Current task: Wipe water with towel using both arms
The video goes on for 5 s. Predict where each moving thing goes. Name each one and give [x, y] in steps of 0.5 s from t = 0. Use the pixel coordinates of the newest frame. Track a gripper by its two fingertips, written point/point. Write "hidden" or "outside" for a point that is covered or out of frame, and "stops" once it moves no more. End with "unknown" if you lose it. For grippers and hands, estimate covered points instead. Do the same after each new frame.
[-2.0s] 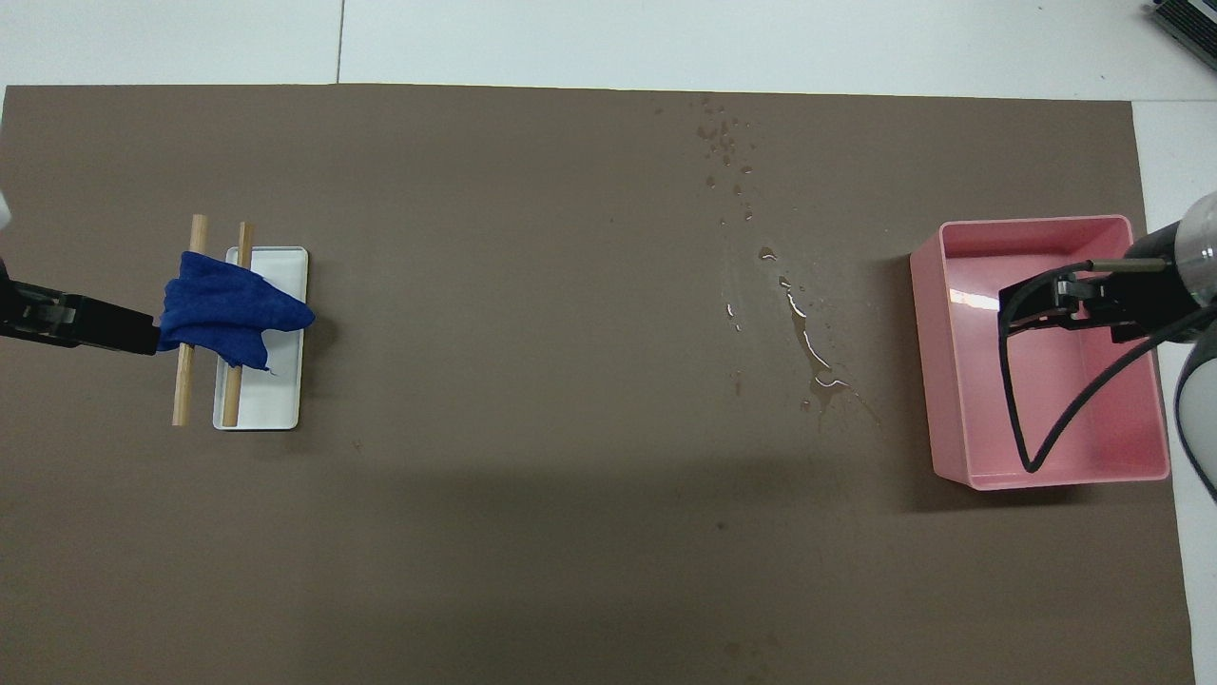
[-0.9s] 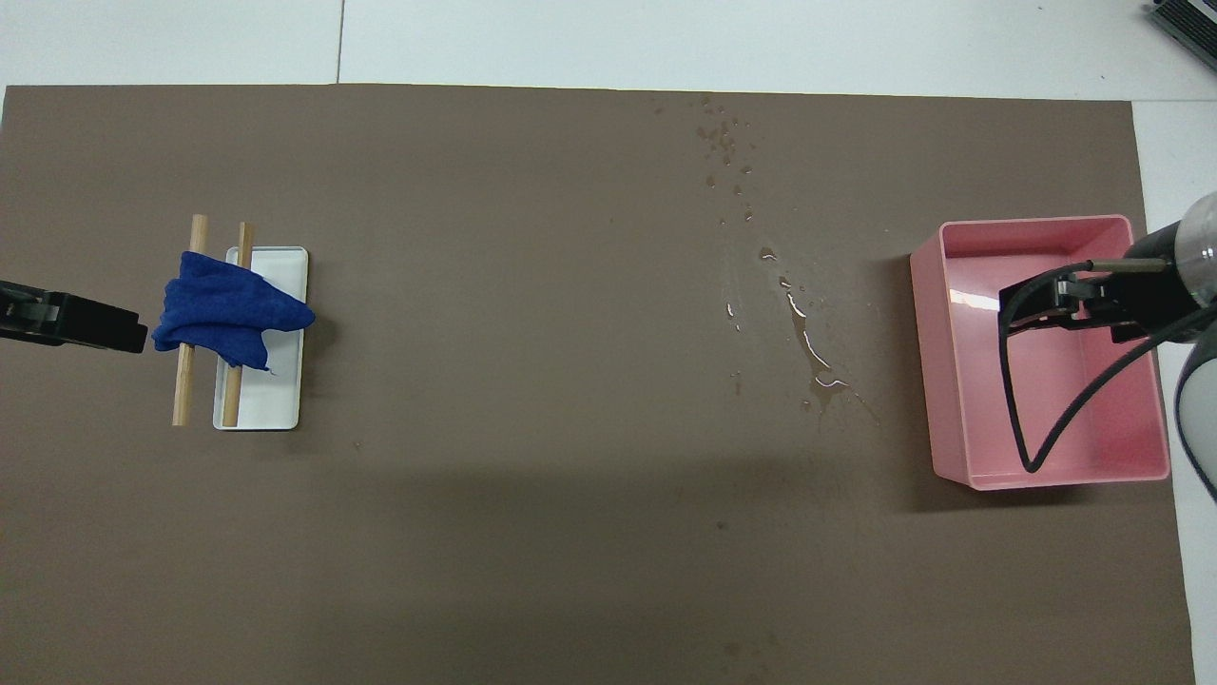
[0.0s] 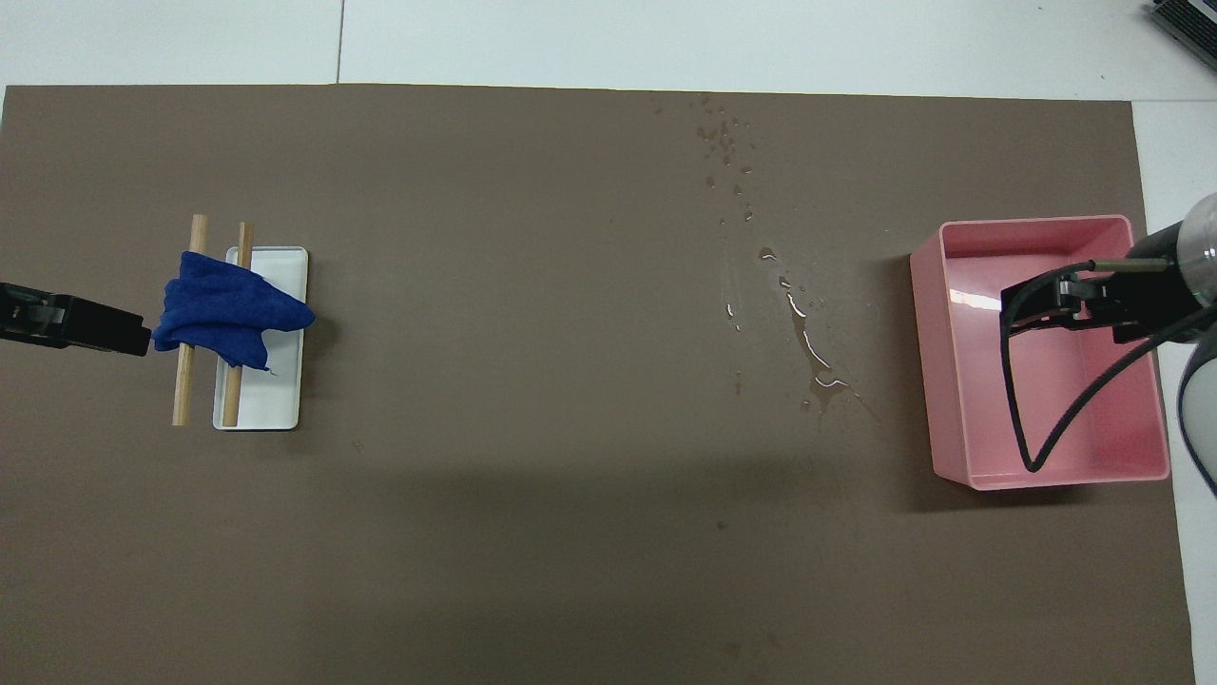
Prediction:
blue towel: [228, 310] [228, 310] [228, 310] [228, 310] [228, 310] [228, 310] [228, 310] [217, 305] [198, 293] [422, 310] [588, 269]
robot's left gripper: [134, 342]/[22, 329] [137, 346]/[27, 331] [101, 305]/outside [178, 289]/[94, 294] [219, 301]/[142, 305] [217, 299]/[143, 300] [201, 298]/[174, 299] [182, 290]/[170, 290] [196, 274]/[186, 278] [403, 284]/[398, 294] [537, 247]/[541, 259]
robot's right gripper: [1116, 331]/[1010, 325] [1144, 331]/[1036, 321] [1146, 329]/[1038, 319] [1146, 329]/[1038, 319] [1146, 329]/[1038, 319] [1142, 329]/[1034, 320] [1141, 329]/[1033, 320] [1141, 329]/[1033, 320] [1140, 329]/[1032, 321] [1079, 342]/[979, 313] [898, 348]/[837, 261]

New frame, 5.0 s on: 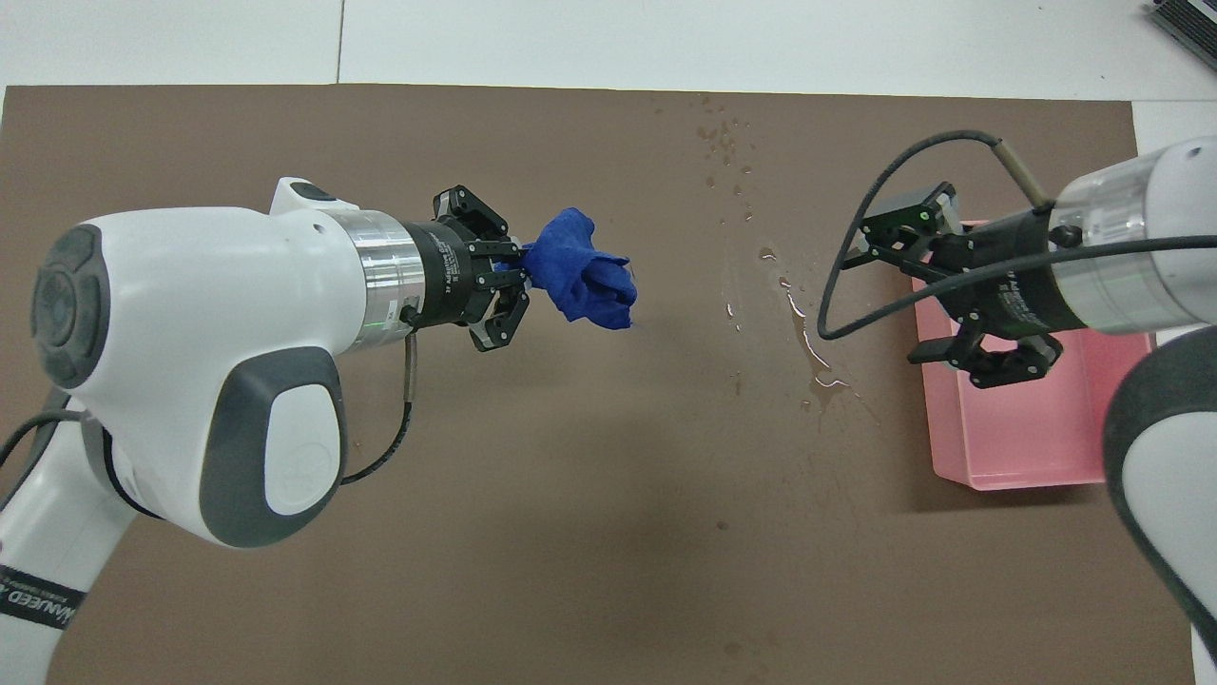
blue towel: [580, 270] [660, 255] [694, 274] [711, 287] [715, 283] [734, 260] [781, 191] [770, 186] [778, 248] [804, 324] [829, 424]
robot's left gripper: [530, 253]/[533, 265] [615, 234]/[621, 245] [653, 250]/[659, 261] [690, 264]/[696, 276] [696, 268]/[702, 280] [628, 204]/[663, 278] [526, 190]/[506, 285] [393, 256]/[311, 294] [203, 299]/[102, 302] [170, 315]/[66, 307] [166, 315]/[62, 308]
robot's right gripper: [917, 350]/[851, 266] [764, 331]/[727, 233] [739, 290]/[710, 191] [718, 309]/[688, 223] [716, 282]/[705, 257] [749, 252]/[736, 235] [792, 196]/[779, 185] [762, 183]/[749, 178] [783, 272]/[770, 268] [817, 344]/[803, 339] [837, 430]/[823, 426]

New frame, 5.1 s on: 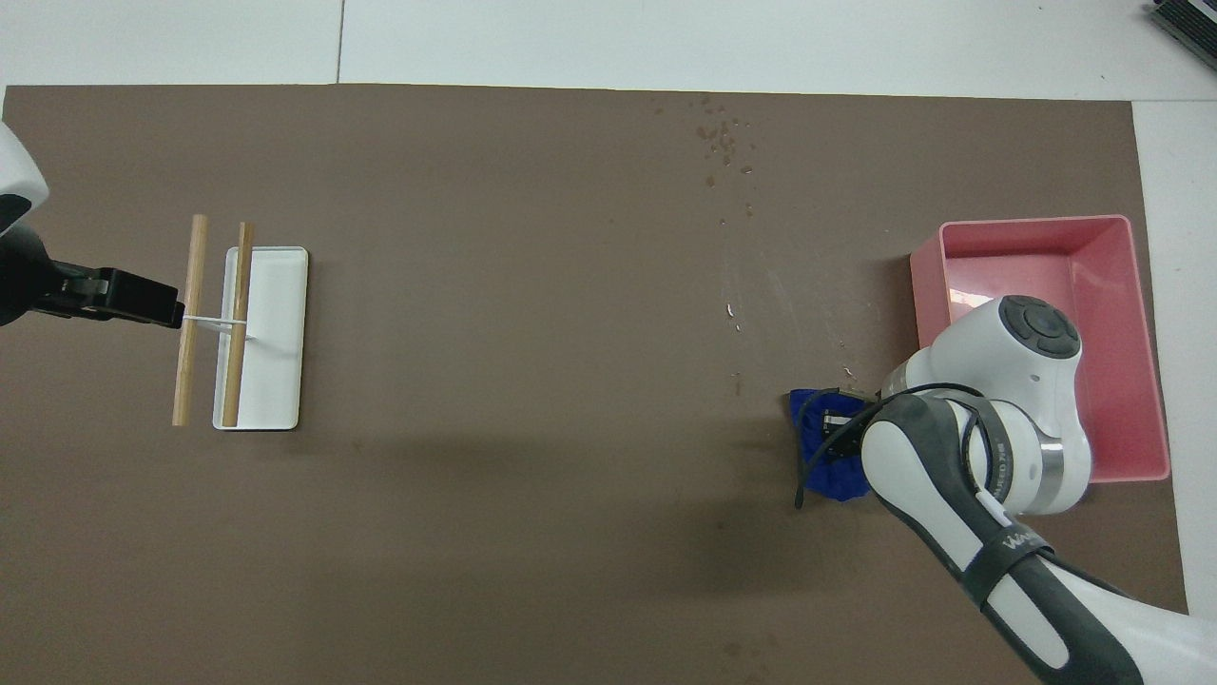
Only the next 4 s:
blue towel: [833, 443] [875, 472] [995, 425] [1071, 378] [1043, 395] [1029, 407] stops
robot's right gripper: [843, 455]/[828, 451] [883, 479]/[867, 474] [1005, 434]/[986, 426] [1084, 381]/[1067, 376] [1051, 403]/[1036, 398] [1091, 408]/[1029, 390] [1184, 352]/[1088, 341] [1161, 322]/[1047, 305] [1155, 338]/[1040, 323]

